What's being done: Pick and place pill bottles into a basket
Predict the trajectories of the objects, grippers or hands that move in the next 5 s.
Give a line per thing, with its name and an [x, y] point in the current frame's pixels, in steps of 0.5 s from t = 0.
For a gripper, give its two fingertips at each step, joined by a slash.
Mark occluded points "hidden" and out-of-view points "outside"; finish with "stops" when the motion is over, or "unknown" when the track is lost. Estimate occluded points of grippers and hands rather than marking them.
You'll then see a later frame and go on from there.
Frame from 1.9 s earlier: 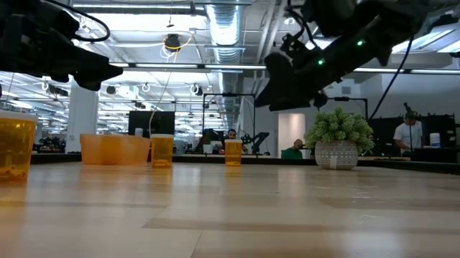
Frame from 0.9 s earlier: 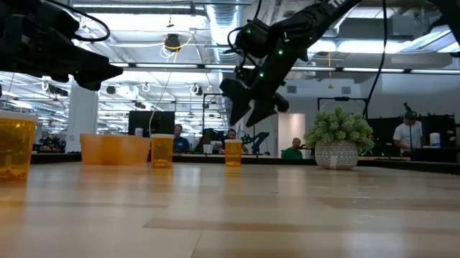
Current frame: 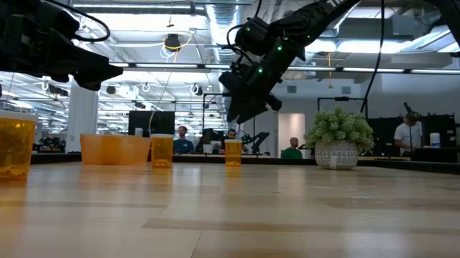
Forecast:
robot's right gripper: [227, 121]/[236, 123] [227, 121]/[236, 123] [229, 125]/[250, 129] [229, 125]/[248, 129] [217, 148]/[237, 147] [223, 145]/[237, 144] [225, 143]/[232, 143] [221, 144]/[234, 143] [216, 142]/[234, 141] [217, 143]/[233, 143] [221, 145]/[234, 144]

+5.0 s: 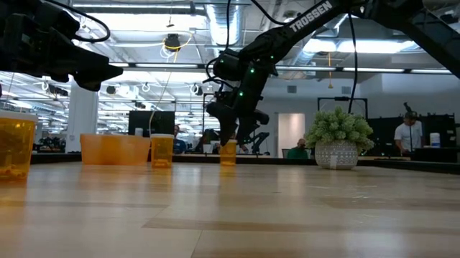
amber pill bottle with white cap: [228, 153] [225, 148] [209, 122] [185, 81] [173, 59] [167, 48] [166, 48] [166, 48] [166, 48] [167, 49] [158, 55]
robot's left gripper: [121, 72]/[109, 64] [121, 72]/[109, 64] [121, 72]/[108, 64] [121, 73]/[109, 64] [129, 78]/[124, 67] [145, 64]/[139, 47] [169, 58]/[165, 43] [175, 60]/[172, 46] [171, 54]/[168, 42] [171, 53]/[169, 45] [169, 62]/[169, 56]
robot's right gripper: [221, 145]/[234, 144] [221, 143]/[231, 142] [205, 115]/[214, 116] [182, 71]/[191, 76] [166, 34]/[177, 44] [165, 34]/[176, 44] [162, 31]/[173, 42] [164, 33]/[175, 43] [165, 33]/[175, 43] [163, 32]/[175, 43] [170, 40]/[184, 51]

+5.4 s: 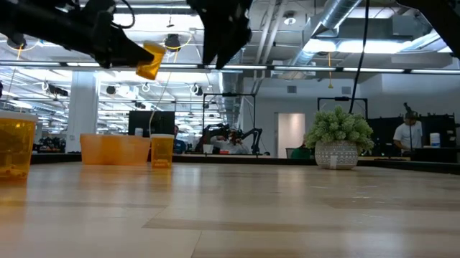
amber pill bottle with white cap: [150, 60] [130, 70] [126, 98] [130, 115] [134, 131] [136, 143] [135, 148] stops
robot's left gripper: [150, 61]/[153, 58] [128, 71]/[134, 70] [125, 99]/[132, 97] [130, 119]/[138, 117] [135, 130]/[143, 129] [136, 130]/[148, 129] [146, 113]/[156, 109] [141, 70]/[144, 60] [124, 67]/[123, 56] [123, 65]/[118, 55] [124, 59]/[114, 49]
robot's right gripper: [205, 65]/[217, 70] [210, 94]/[221, 90] [205, 94]/[219, 89] [190, 85]/[209, 82] [189, 84]/[209, 81] [190, 84]/[209, 80] [192, 86]/[210, 81] [196, 93]/[213, 86] [192, 110]/[209, 100] stops

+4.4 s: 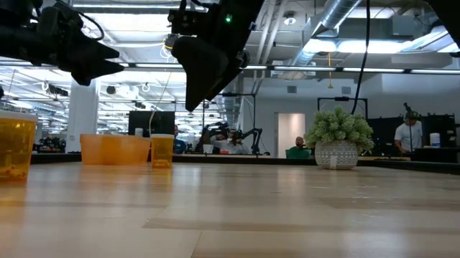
robot's left gripper: [123, 67]/[119, 56] [125, 62]/[117, 53] [118, 55]/[100, 44] [119, 64]/[105, 52] [111, 95]/[113, 91] [109, 114]/[112, 114] [110, 124]/[114, 125] [120, 124]/[122, 129] [126, 128]/[127, 133] stops
robot's right gripper: [190, 110]/[207, 100] [190, 111]/[207, 102] [178, 111]/[190, 103] [161, 101]/[172, 98] [161, 101]/[174, 98] [176, 109]/[186, 106] [183, 112]/[191, 108] [179, 109]/[189, 105] [179, 104]/[188, 101] stops

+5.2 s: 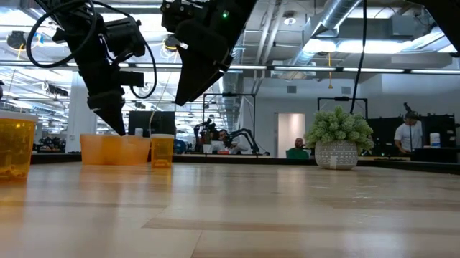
orange plastic basket: [115, 149] [115, 149] [115, 149] [115, 149] [115, 149] [113, 149] [112, 149] [116, 146] [131, 138] [145, 130] [143, 132]
robot's left gripper: [124, 131]/[124, 134] [118, 147]/[117, 148] [131, 129]/[129, 134] [130, 133]/[128, 138] [130, 136]/[128, 139] [122, 152]/[121, 154] [124, 151]/[124, 151] [134, 150]/[134, 150] [162, 129]/[162, 129] [161, 130]/[161, 130] [157, 132]/[157, 132]
robot's right gripper: [180, 105]/[189, 101] [180, 105]/[189, 101] [180, 105]/[189, 102] [180, 105]/[189, 102] [179, 105]/[188, 101] [178, 104]/[187, 101] [178, 104]/[187, 100] [181, 106]/[189, 102] [185, 100]/[193, 97] [186, 93]/[195, 91] [186, 93]/[194, 91]

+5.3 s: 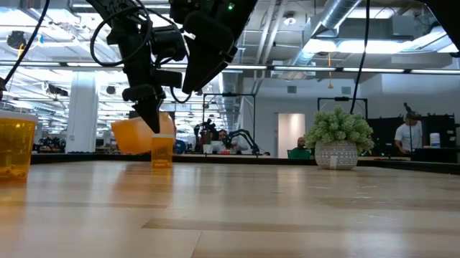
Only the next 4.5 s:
orange plastic basket: [143, 133] [145, 148] stops
robot's left gripper: [158, 132]/[158, 132] [155, 132]/[154, 133] [165, 111]/[164, 112] [153, 63]/[152, 61] [132, 48]/[128, 44] [123, 42]/[119, 38] [115, 34]/[110, 30] [111, 38]/[106, 34] [108, 54]/[102, 51] [109, 56]/[104, 52]
robot's right gripper: [186, 93]/[194, 91] [186, 93]/[194, 91] [187, 93]/[195, 91] [203, 110]/[207, 105] [208, 93]/[215, 90] [213, 94]/[221, 90] [215, 94]/[223, 91] [215, 95]/[224, 92] [216, 95]/[224, 91] [174, 101]/[191, 98]

